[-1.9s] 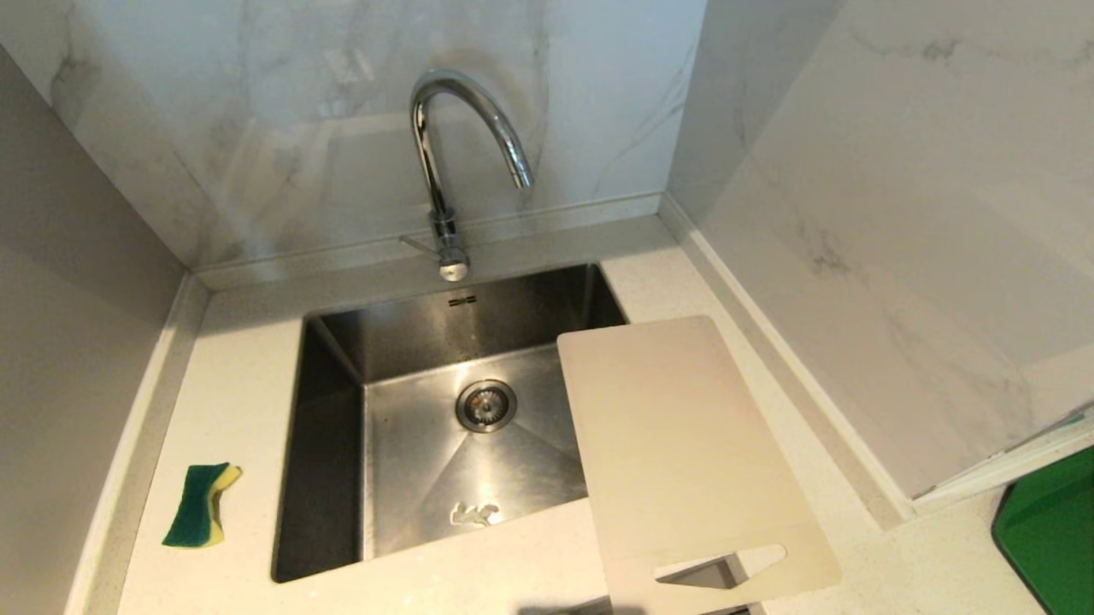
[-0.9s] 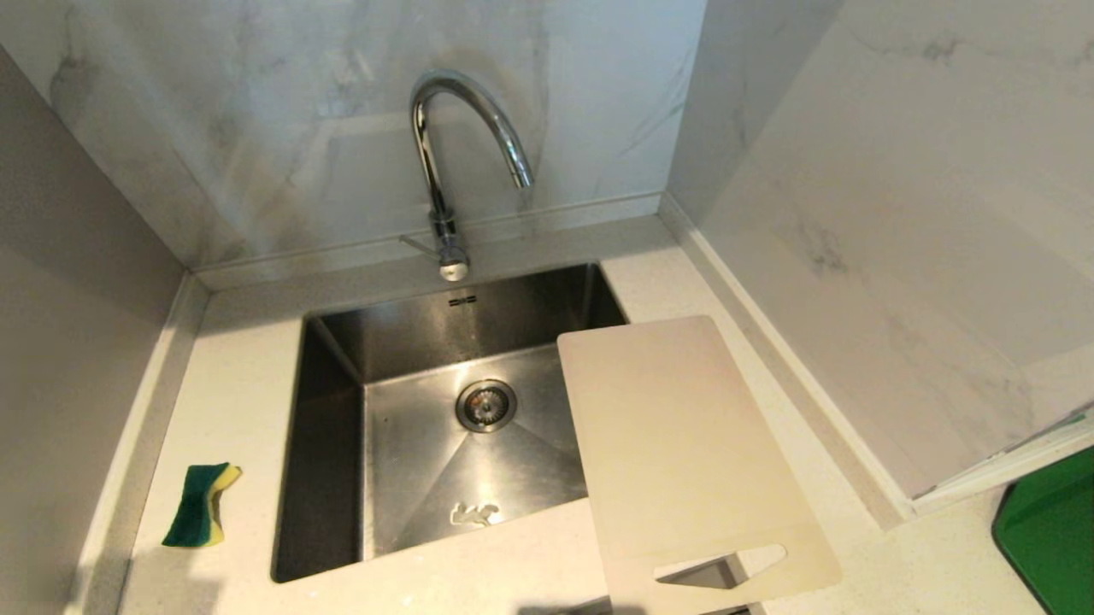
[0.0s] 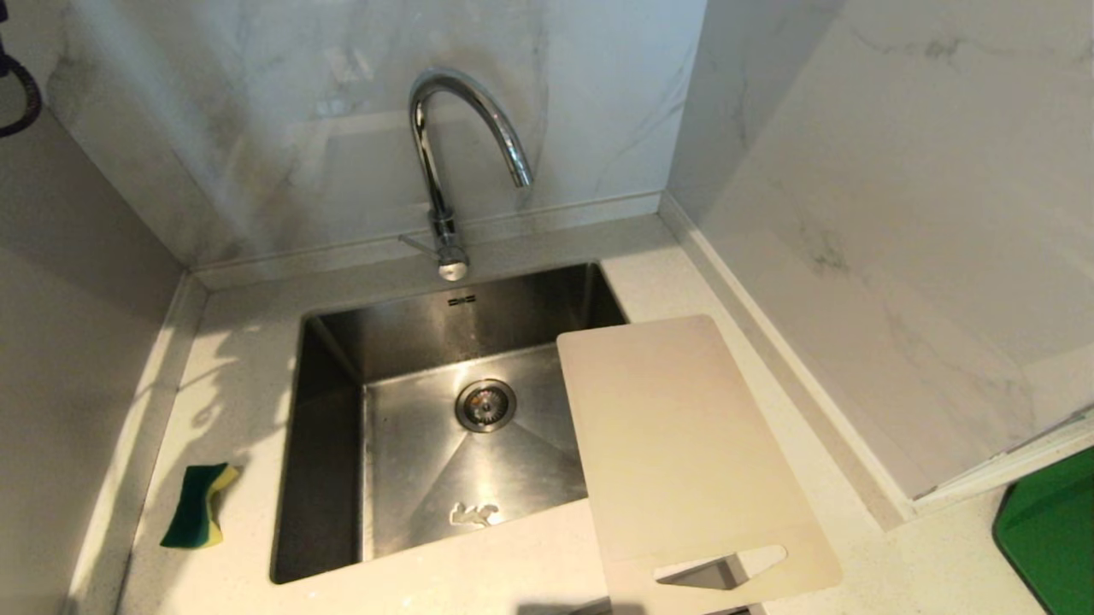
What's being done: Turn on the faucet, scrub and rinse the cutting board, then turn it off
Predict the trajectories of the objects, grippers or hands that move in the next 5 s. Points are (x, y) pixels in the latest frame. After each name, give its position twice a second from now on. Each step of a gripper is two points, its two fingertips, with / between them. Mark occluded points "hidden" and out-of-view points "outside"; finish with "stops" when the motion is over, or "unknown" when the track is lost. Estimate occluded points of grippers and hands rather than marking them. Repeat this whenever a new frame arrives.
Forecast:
robot's left gripper: outside (154, 43)/(156, 44) (298, 126)/(299, 125) (347, 150)/(349, 150) (355, 206)/(400, 185) (374, 245)/(424, 202) (355, 258)/(410, 208) (366, 275)/(420, 224) (360, 271)/(416, 223) (366, 271)/(423, 226) (369, 283)/(425, 241)

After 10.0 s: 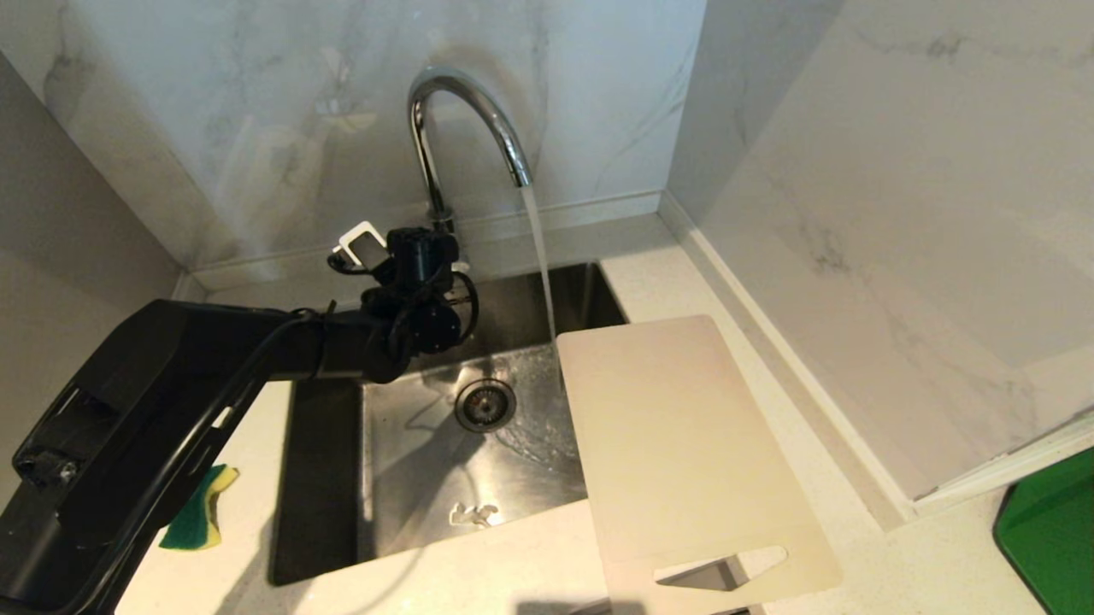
robot's left gripper: (363, 299)/(417, 256) (364, 307)/(418, 264) (366, 305)/(421, 262) (358, 281)/(414, 236) (335, 245)/(400, 198) (229, 154)/(318, 109) (155, 137)/(202, 118) (114, 158)/(116, 157) (36, 230)/(38, 229) (25, 344)/(28, 343) outside

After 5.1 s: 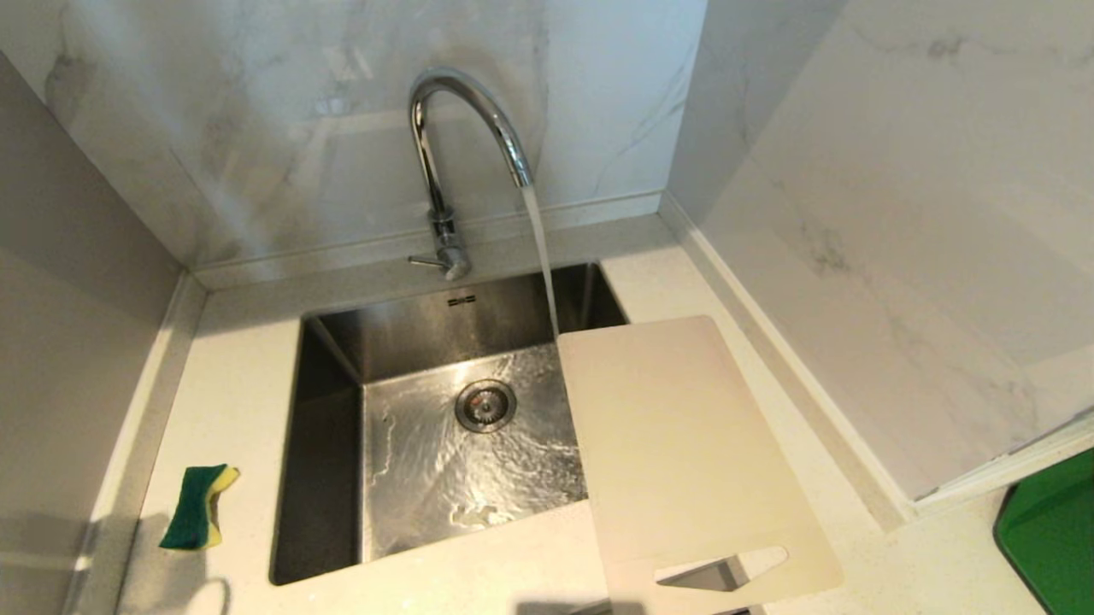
green and yellow sponge: (200, 506) (200, 506) (200, 506) (200, 506) (200, 506) (200, 506) (200, 506) (200, 506) (200, 506) (190, 510) (181, 518)
robot's left gripper: outside outside outside outside outside/(52, 594) (56, 534)/(149, 501) (116, 507)/(207, 476) (119, 520)/(209, 488) (132, 533)/(218, 499) (148, 535)/(200, 514) (181, 531)/(184, 530)

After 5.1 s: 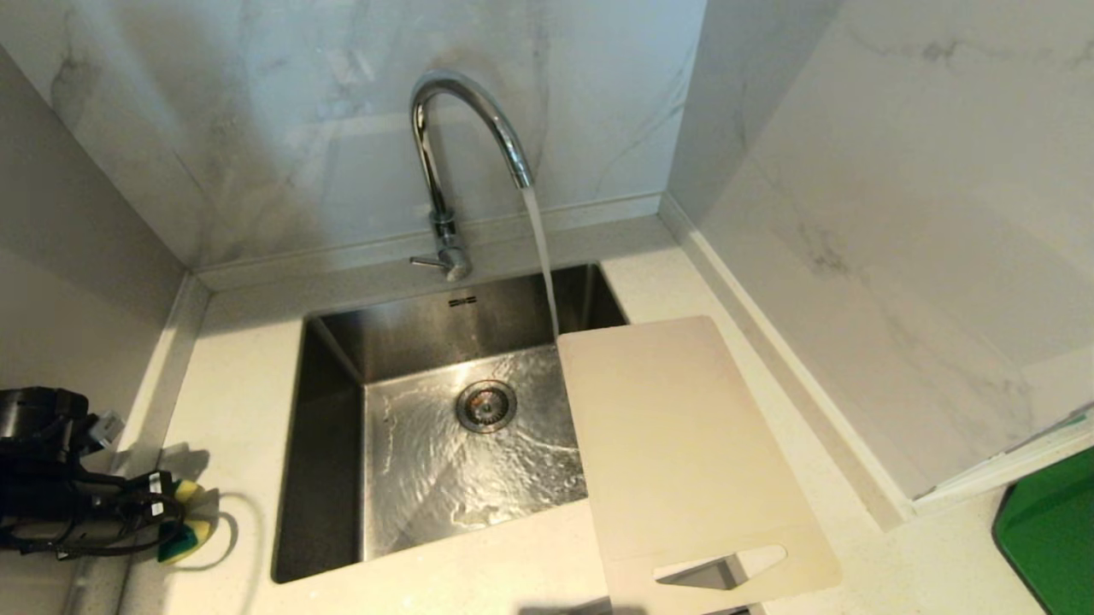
green and yellow sponge: (180, 519) (164, 493) (140, 425) (47, 372) (0, 388) hidden (0, 613) hidden hidden hidden hidden
robot's left gripper: (181, 530)/(183, 529) (165, 491)/(168, 490) (143, 422)/(145, 421) (42, 348)/(45, 347) outside outside outside outside outside outside outside

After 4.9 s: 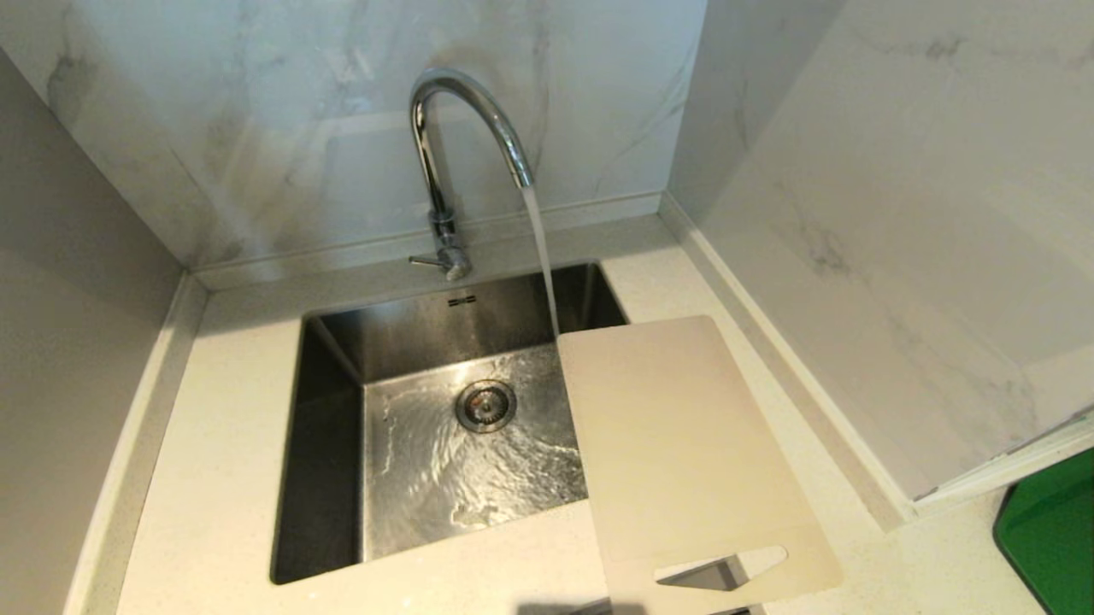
robot's right gripper: outside outside outside outside outside outside (1085, 362)/(1087, 361) (970, 402)/(971, 400) (881, 459)/(881, 458) (847, 555)/(854, 510) outside/(835, 527)

